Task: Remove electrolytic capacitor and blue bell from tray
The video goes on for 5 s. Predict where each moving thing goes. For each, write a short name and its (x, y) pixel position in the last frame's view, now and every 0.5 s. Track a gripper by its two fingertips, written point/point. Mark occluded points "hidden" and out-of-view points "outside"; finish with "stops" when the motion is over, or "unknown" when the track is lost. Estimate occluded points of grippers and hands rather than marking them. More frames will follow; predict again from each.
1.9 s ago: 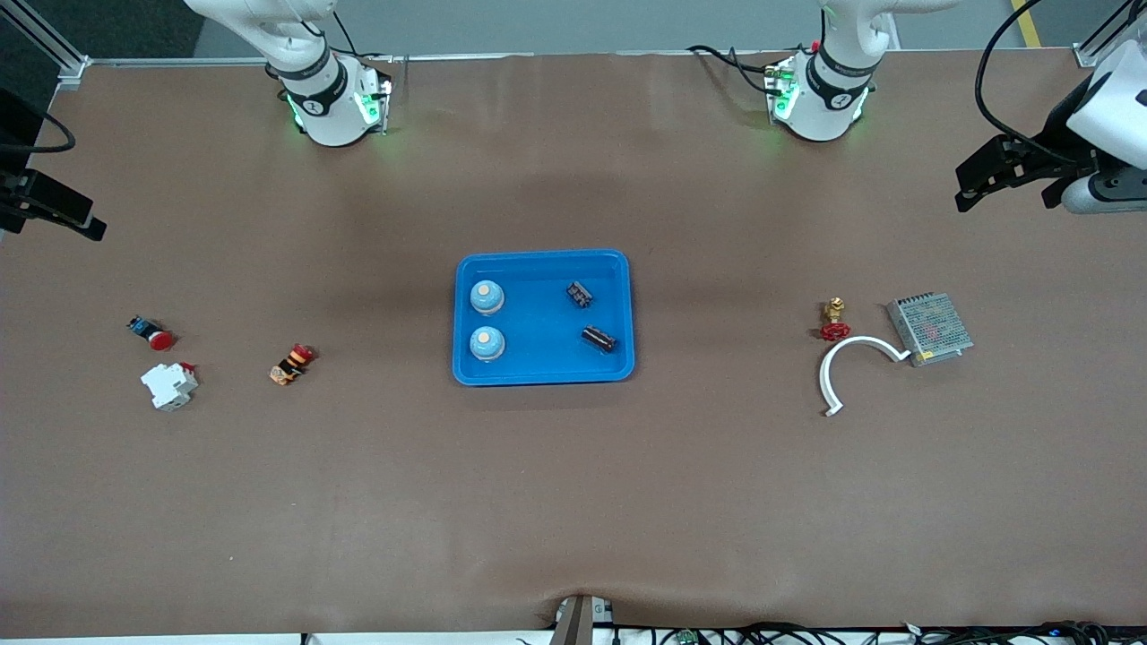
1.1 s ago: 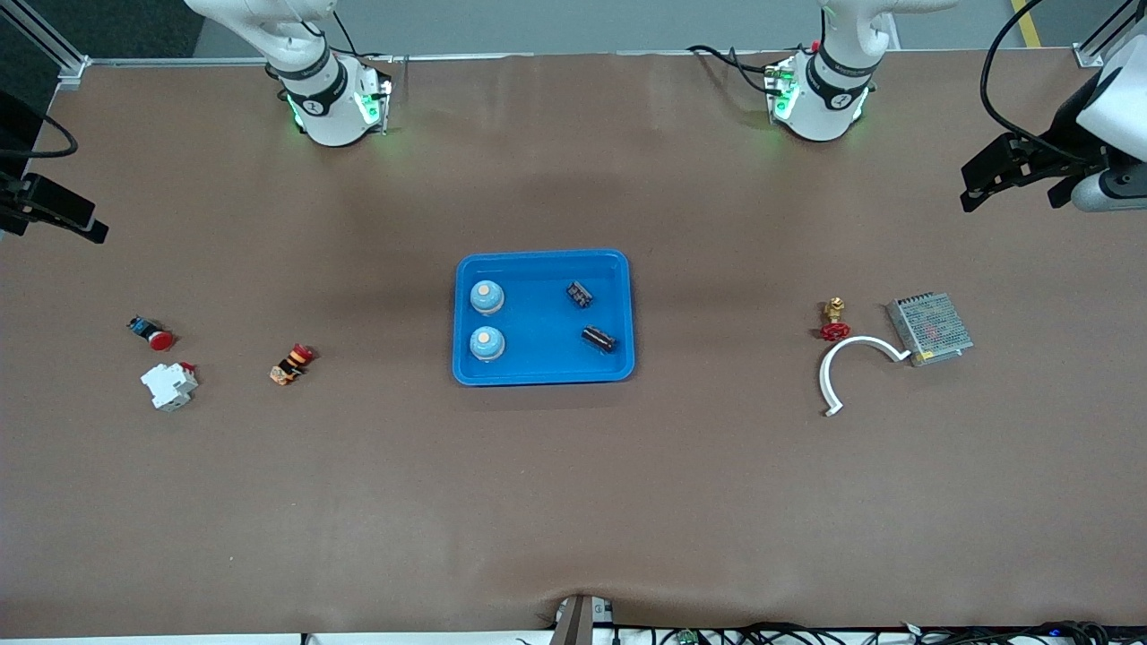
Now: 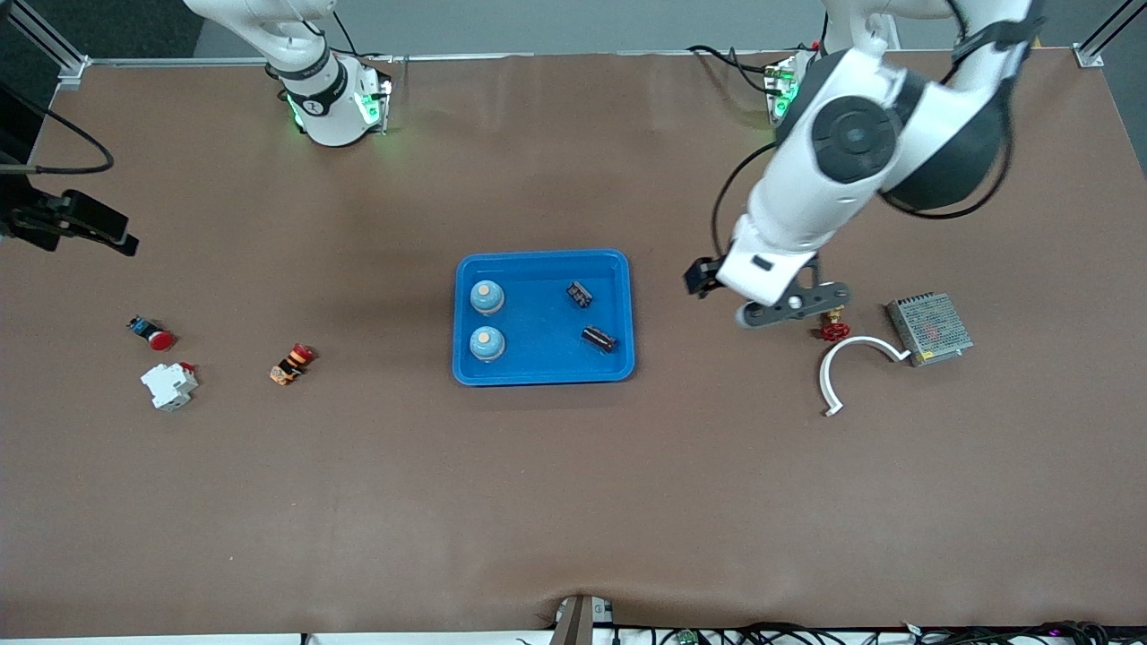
robot's left gripper: (706, 291)/(764, 277) (619, 321)/(668, 302) (586, 335)/(630, 314) (583, 341)/(614, 319) (588, 338)/(612, 318) (594, 335)/(605, 326) (617, 352)/(628, 342) (729, 343)/(742, 332) (827, 339)/(840, 329) (887, 322)/(900, 312) (904, 325)/(918, 316)
robot's right gripper: (58, 244)/(132, 248) (152, 261)/(215, 277) (285, 276)/(339, 297) (336, 277)/(388, 294) (368, 280)/(417, 295) (413, 274)/(456, 293) (435, 279)/(476, 298) (453, 282)/(493, 300) (453, 283)/(491, 302) (464, 283)/(501, 302) (468, 282)/(504, 302)

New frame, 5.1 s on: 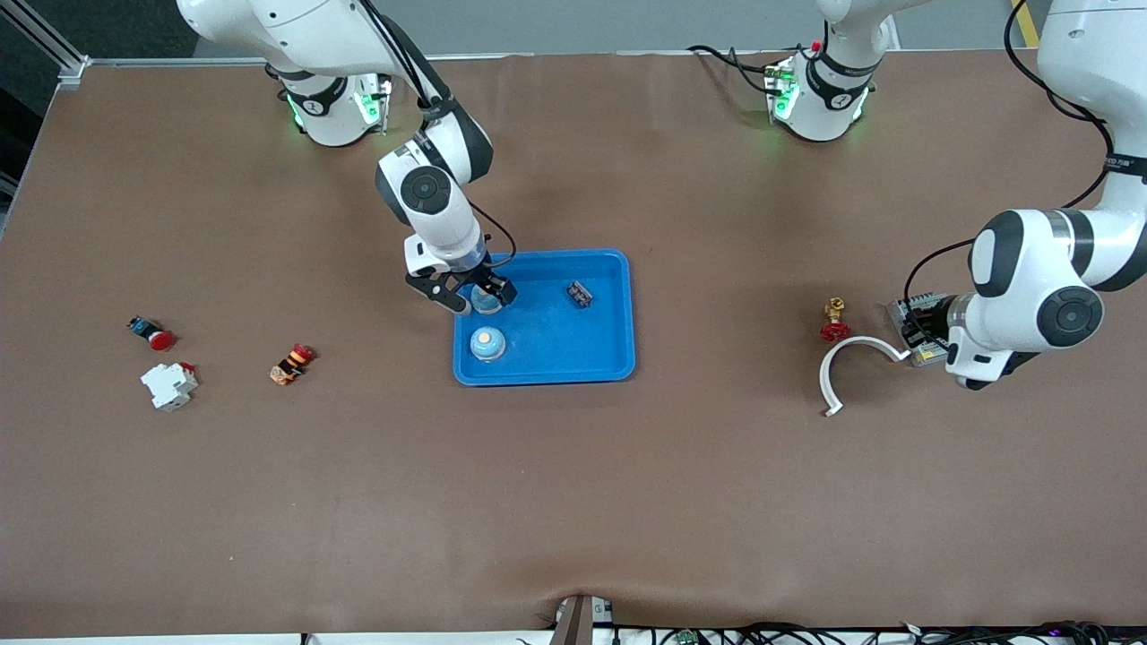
light blue bell: (486, 296) (486, 296) (487, 297) (480, 298) (460, 296) (371, 297) (319, 297) (329, 308) (356, 322) (378, 338) (386, 352)
robot's left gripper: (908, 325)/(921, 316) (930, 322)/(943, 314) (934, 317)/(948, 310) (923, 318)/(936, 312) (919, 324)/(932, 318) (897, 326)/(909, 318) (878, 314)/(890, 306) (884, 329)/(896, 320) (859, 381)/(869, 371) (849, 396)/(874, 372) (776, 395)/(812, 362)
robot's right gripper: (469, 282)/(505, 302) (475, 281)/(511, 300) (479, 284)/(512, 303) (484, 285)/(509, 299) (456, 281)/(484, 293) (349, 282)/(384, 285) (293, 286)/(326, 284) (316, 290)/(346, 289) (354, 302)/(383, 302) (365, 331)/(393, 333) (376, 342)/(402, 346)

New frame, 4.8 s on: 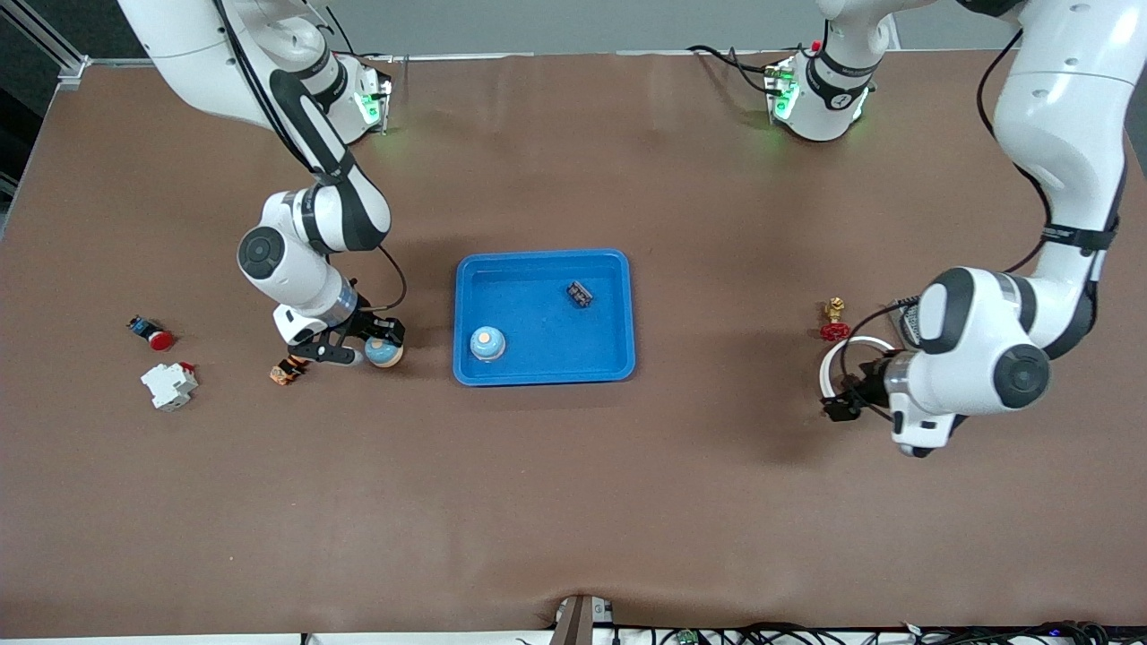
black electrolytic capacitor: (579, 294) (579, 294) (579, 294) hidden hidden hidden hidden hidden hidden hidden (808, 403)
robot's left gripper: (827, 403)/(862, 371) (703, 371)/(741, 339) (597, 342)/(633, 312) (561, 313)/(595, 285) (564, 300)/(586, 283) (567, 304)/(579, 294) (611, 342)/(624, 330) (734, 382)/(748, 370) (781, 405)/(793, 393) (792, 415)/(807, 398) (795, 437)/(825, 399)
robot's right gripper: (371, 339)/(398, 343) (377, 343)/(403, 348) (384, 339)/(416, 348) (387, 328)/(425, 339) (421, 309)/(457, 327) (420, 304)/(457, 323) (433, 299)/(468, 324) (460, 297)/(495, 322) (471, 311)/(506, 338) (487, 312)/(521, 338) (482, 317)/(516, 343)

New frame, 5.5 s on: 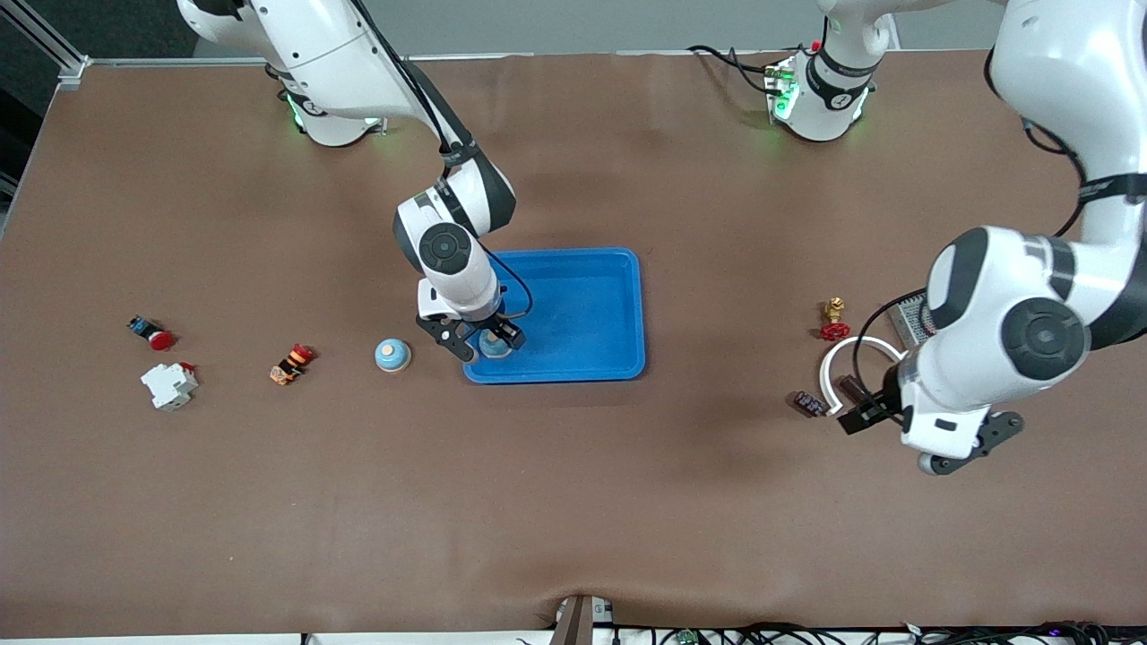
light blue bell: (496, 340) (481, 345) (466, 349) (429, 338) (389, 324) (392, 310) (377, 303) (361, 297) (346, 290) stops
robot's left gripper: (850, 421)/(898, 392) (956, 334)/(1032, 322) (958, 270)/(1040, 266) (965, 256)/(1047, 253) (968, 245)/(1051, 242) (973, 246)/(1056, 242) (966, 246)/(1047, 243) (963, 246)/(1044, 243) (959, 247)/(1040, 245) (955, 249)/(1036, 247) (954, 254)/(1034, 253)
robot's right gripper: (482, 319)/(514, 344) (486, 327)/(508, 343) (461, 330)/(483, 350) (412, 325)/(438, 342) (379, 311)/(407, 323) (382, 297)/(410, 306) (348, 289)/(376, 294) (336, 285)/(363, 289) (334, 280)/(361, 284) stops

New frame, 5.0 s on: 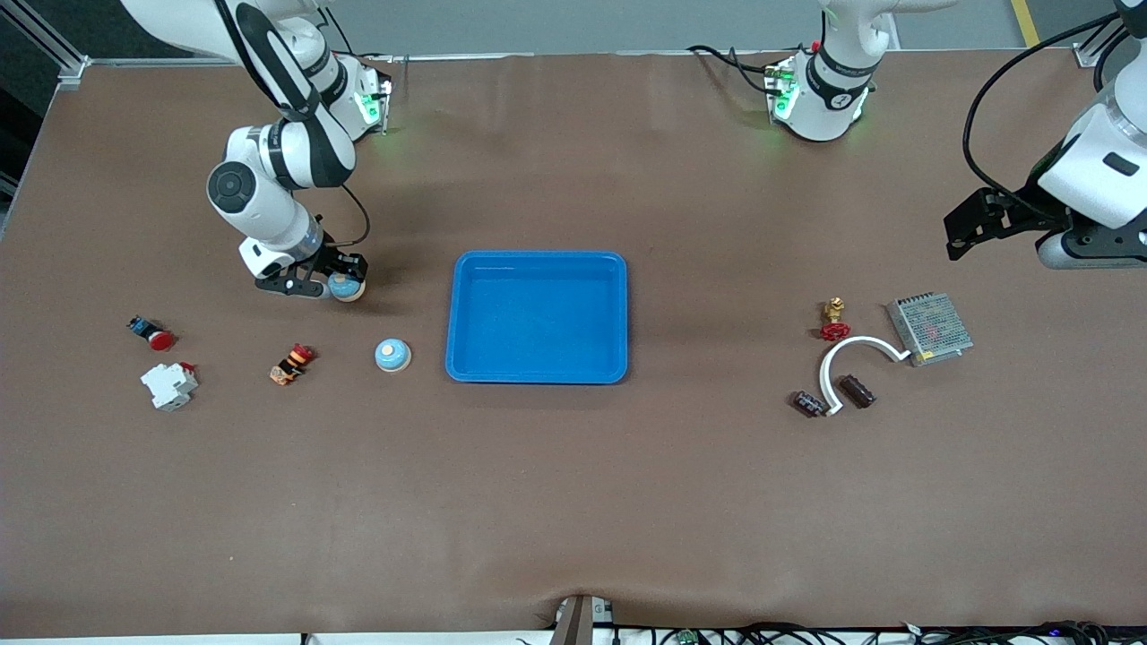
robot's right gripper: (333, 275)/(360, 279) (333, 278)/(359, 282) (333, 280)/(360, 283) (325, 279)/(360, 284) (316, 277)/(359, 282) (232, 300)/(278, 304) (157, 323)/(208, 330) (125, 316)/(179, 324) (85, 306)/(143, 315) (52, 272)/(116, 279) (58, 259)/(127, 260)

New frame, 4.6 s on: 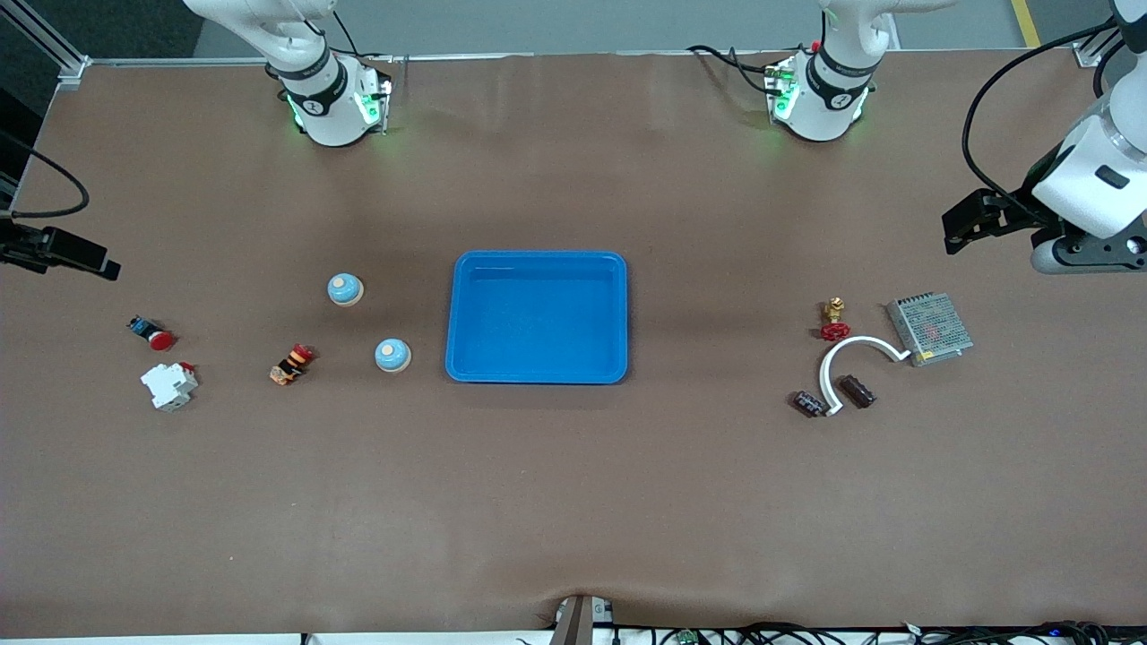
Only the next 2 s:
robot's left gripper: (951, 248)/(1030, 245) (952, 227)/(1032, 226) (953, 227)/(1034, 226) (954, 231)/(1037, 230) (962, 224)/(1045, 222)
robot's right gripper: (50, 267)/(115, 273) (56, 259)/(128, 258) (50, 255)/(126, 250) (66, 252)/(140, 247) (57, 230)/(133, 224)

